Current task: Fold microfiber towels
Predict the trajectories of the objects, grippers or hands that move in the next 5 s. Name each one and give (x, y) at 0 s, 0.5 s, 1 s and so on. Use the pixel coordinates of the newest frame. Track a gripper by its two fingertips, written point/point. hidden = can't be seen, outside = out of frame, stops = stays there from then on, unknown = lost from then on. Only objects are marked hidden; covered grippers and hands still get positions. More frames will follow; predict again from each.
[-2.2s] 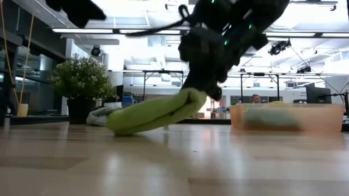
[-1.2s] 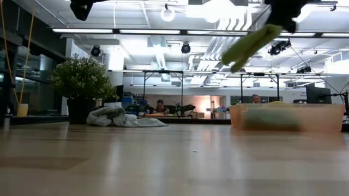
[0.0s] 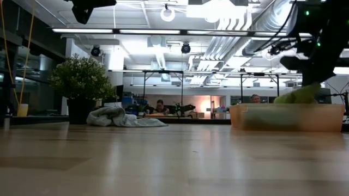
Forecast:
green folded towel: (299, 97) (301, 107) (309, 110) (309, 109) (310, 109) (314, 109) (317, 110) stops
robot's left gripper: (116, 2)/outside (116, 2)/outside (116, 2)/outside (116, 2)/outside (116, 2)/outside (116, 2)/outside (116, 5)/outside (114, 8)/(114, 4) (114, 8)/(113, 4) (124, 17)/(124, 15) (131, 93)/(132, 95)
robot's right gripper: (304, 90)/(304, 90) (308, 101)/(308, 101) (310, 105)/(316, 105) (298, 81)/(312, 82) (292, 101)/(294, 102) (314, 100)/(314, 100) (305, 84)/(305, 84) (289, 101)/(289, 101) (304, 107)/(304, 107) (252, 65)/(252, 65) (243, 57)/(243, 57)

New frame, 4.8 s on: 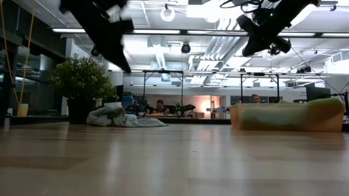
gray waffle-weave towel: (121, 118) (121, 118) (121, 118) (122, 112) (120, 109) (126, 112) (139, 112) (151, 113) (170, 121) (203, 119) (204, 120)
robot's left gripper: (129, 71)/(130, 71) (128, 105)/(128, 110) (121, 113)/(121, 113) (127, 78)/(127, 78) (116, 67)/(116, 67) (120, 70)/(120, 70) (122, 68)/(122, 68) (149, 63)/(149, 63) (155, 112)/(152, 114) (157, 112)/(154, 114) (147, 104)/(143, 99)
robot's right gripper: (243, 55)/(243, 55) (242, 57)/(242, 57) (242, 57)/(242, 57) (236, 49)/(236, 49) (233, 54)/(232, 58) (230, 95)/(212, 104) (194, 147)/(187, 142) (237, 146)/(237, 145) (290, 140)/(290, 140) (322, 107)/(322, 107) (311, 107)/(311, 107)

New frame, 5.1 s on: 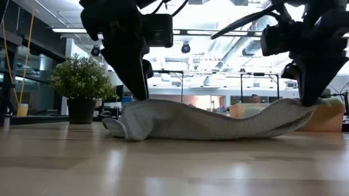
gray waffle-weave towel: (203, 121) (201, 125) (199, 128) (199, 128) (200, 128) (198, 112) (173, 68) (166, 61) (172, 64) (161, 75) (170, 76)
robot's left gripper: (146, 104)/(142, 98) (127, 101)/(121, 92) (109, 123)/(100, 119) (114, 118)/(105, 113) (100, 152)/(90, 156) (90, 116)/(90, 116) (118, 9)/(118, 9) outside (106, 10)/(106, 10) (23, 21)/(23, 21) outside
robot's right gripper: (307, 107)/(307, 107) (303, 106)/(303, 106) (304, 107)/(304, 107) (303, 107)/(303, 107) (301, 107)/(301, 107) (298, 94)/(298, 94) (238, 25)/(238, 25) (225, 7)/(225, 7) (233, 16)/(233, 16) (284, 7)/(284, 7) (282, 24)/(282, 24)

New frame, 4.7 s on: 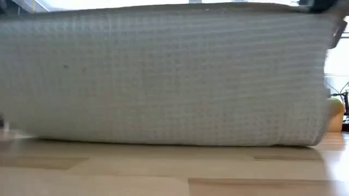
gray waffle-weave towel: (166, 76) (172, 75) (169, 49) (174, 69) (176, 90) (171, 113) (173, 117) (175, 122) (174, 125) (174, 127) (174, 131)
robot's left gripper: outside (100, 2)/(100, 2) outside (90, 19)/(90, 19) outside (74, 72)/(74, 72) (99, 94)/(99, 94) (107, 102)/(107, 102) (102, 109)/(102, 109) (101, 109)/(102, 109) (100, 97)/(105, 98)
robot's right gripper: (319, 12)/(319, 12) (243, 24)/(243, 24) outside (242, 20)/(242, 20) outside (256, 79)/(256, 79) (243, 95)/(243, 95) (245, 109)/(245, 109) (239, 113)/(239, 113) (239, 114)/(239, 114) (232, 100)/(241, 102)

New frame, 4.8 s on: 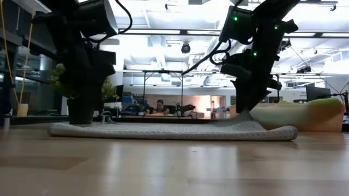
robot's left gripper: (97, 108)/(101, 109) (102, 84)/(103, 80) (111, 98)/(114, 96) (113, 118)/(117, 116) (110, 121)/(111, 121) (109, 120)/(109, 120) (101, 111)/(101, 111) (103, 112)/(105, 112) (77, 76)/(66, 68) (65, 117)/(48, 121) (61, 138)/(42, 144)
robot's right gripper: (238, 113)/(243, 114) (242, 72)/(249, 80) (249, 77)/(257, 89) (247, 76)/(255, 89) (247, 76)/(255, 89) (247, 76)/(255, 89) (247, 77)/(255, 89) (246, 76)/(254, 88) (237, 58)/(242, 75) (237, 59)/(242, 75) (256, 72)/(249, 87)

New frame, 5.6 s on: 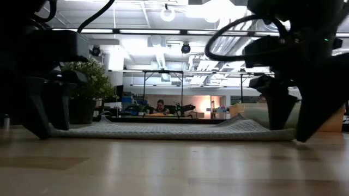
gray waffle-weave towel: (172, 131) (172, 132) (169, 116) (168, 118) (169, 120) (168, 123) (165, 127) (164, 130) stops
robot's left gripper: (59, 139)/(42, 145) (45, 144)/(44, 144) (20, 81)/(19, 81) (60, 108)/(60, 108) (69, 109)/(69, 108) (72, 108)/(72, 108) (79, 95)/(78, 94) (32, 101)/(27, 90) (23, 110)/(19, 101) (36, 108)/(32, 101) (45, 106)/(43, 99)
robot's right gripper: (299, 142)/(275, 135) (295, 144)/(294, 143) (316, 87)/(316, 87) (264, 102)/(264, 102) (263, 103)/(263, 103) (264, 103)/(264, 104) (280, 94)/(279, 98) (301, 95)/(324, 117) (263, 118)/(286, 140) (253, 122)/(278, 145) (263, 136)/(274, 146)

